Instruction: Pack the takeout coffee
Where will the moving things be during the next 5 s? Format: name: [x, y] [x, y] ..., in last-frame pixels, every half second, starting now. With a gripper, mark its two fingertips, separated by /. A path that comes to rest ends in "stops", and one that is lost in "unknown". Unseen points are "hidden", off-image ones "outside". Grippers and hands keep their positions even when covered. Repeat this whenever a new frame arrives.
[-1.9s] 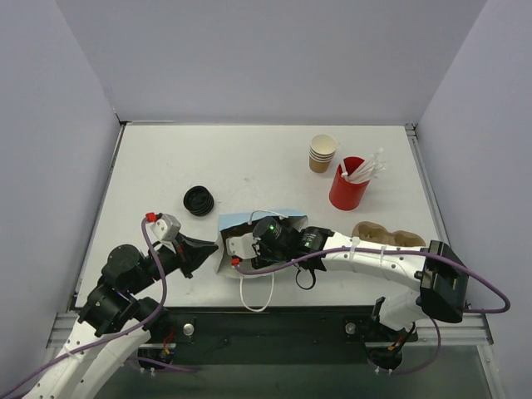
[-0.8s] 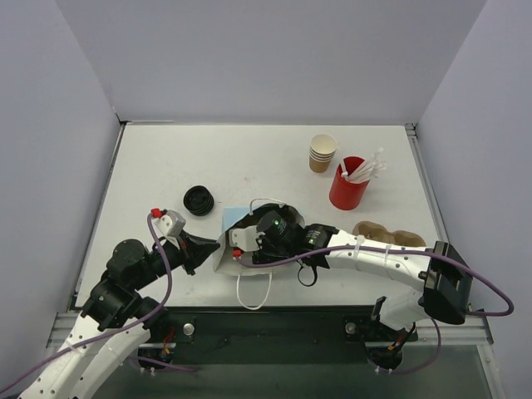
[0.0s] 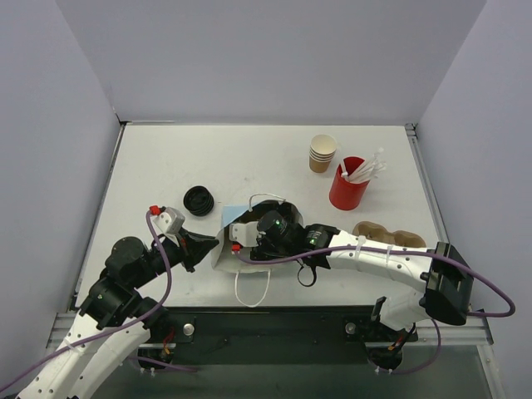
robot's right gripper: [272, 238]/[273, 206] [272, 237]/[274, 209] [273, 234]/[276, 210] [270, 230]/[274, 206] [267, 242]/[270, 216] [260, 244]/[262, 219] [264, 239]/[268, 215] [272, 238]/[274, 214] [275, 237]/[275, 213] [273, 234]/[272, 211] [275, 233]/[275, 210]

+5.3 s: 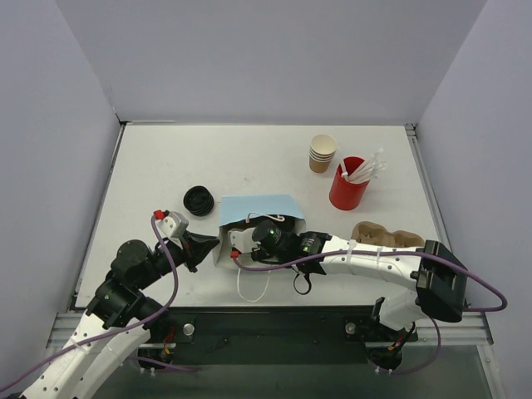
robot's left gripper: [218, 239]/[218, 239] [219, 239]/[219, 239] [218, 239]/[218, 239] [219, 235]/[219, 235] [216, 233]/[216, 233] [216, 233]/[216, 233] [216, 229]/[216, 229] [216, 226]/[216, 226] [214, 223]/[214, 223] [213, 216]/[213, 216] [216, 210]/[216, 210]
robot's right gripper: [275, 233]/[275, 210] [270, 229]/[273, 208] [270, 227]/[275, 206] [273, 231]/[280, 204] [273, 231]/[280, 203] [272, 233]/[278, 204] [273, 236]/[279, 204] [272, 241]/[277, 211] [270, 243]/[275, 212] [266, 243]/[271, 216] [264, 230]/[274, 204]

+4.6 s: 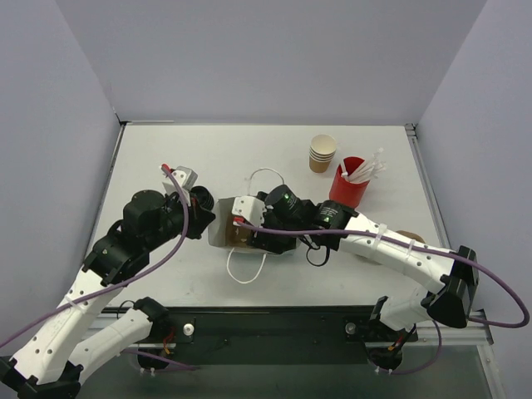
light blue paper bag: [254, 224] [256, 221] [258, 217] [260, 213] stops
white wrapped straw: [345, 178] [345, 178] [345, 178] [345, 178] [345, 178] [345, 178] [350, 163] [336, 153] [290, 170] [265, 194] [258, 209]
robot's left gripper: [214, 214]/[214, 214] [215, 205]/[218, 206] [204, 182]/[222, 188] [181, 199]/[210, 208] [172, 227]/[199, 236] [169, 223]/[197, 232] [162, 217]/[192, 226] [161, 206]/[192, 215] [161, 199]/[192, 209] [163, 198]/[194, 208] [164, 189]/[196, 201]
robot's right gripper: [264, 240]/[270, 213] [262, 220]/[274, 195] [265, 184]/[284, 162] [335, 145]/[362, 139] [332, 158]/[353, 152] [336, 158]/[345, 155] [349, 145]/[352, 144] [343, 109]/[348, 108] [286, 148]/[290, 145] [249, 166]/[257, 160] [284, 181]/[321, 163]

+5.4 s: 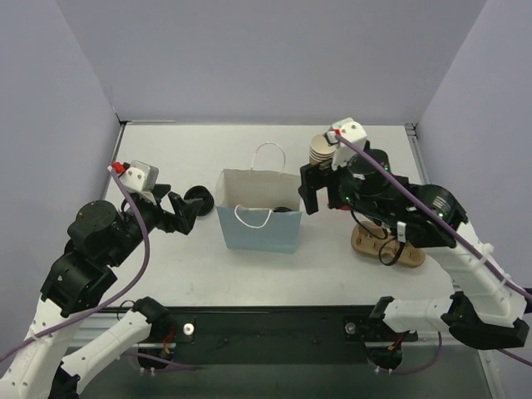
robot's left gripper: [171, 186]/[201, 198] [170, 187]/[200, 200] [164, 189]/[195, 202] [162, 188]/[194, 202] [160, 189]/[192, 202] [159, 189]/[191, 202] [159, 189]/[191, 202] [158, 189]/[190, 202] [155, 191]/[188, 205] [165, 189]/[196, 203] [176, 196]/[205, 207]
robot's right gripper: [298, 190]/[336, 172] [257, 195]/[266, 183] [248, 205]/[252, 190] [241, 216]/[243, 200] [244, 206]/[244, 203] [245, 201]/[246, 198] [240, 181]/[242, 178] [223, 172]/[224, 169] [228, 181]/[244, 168] [275, 174]/[310, 161] [306, 199]/[341, 195]

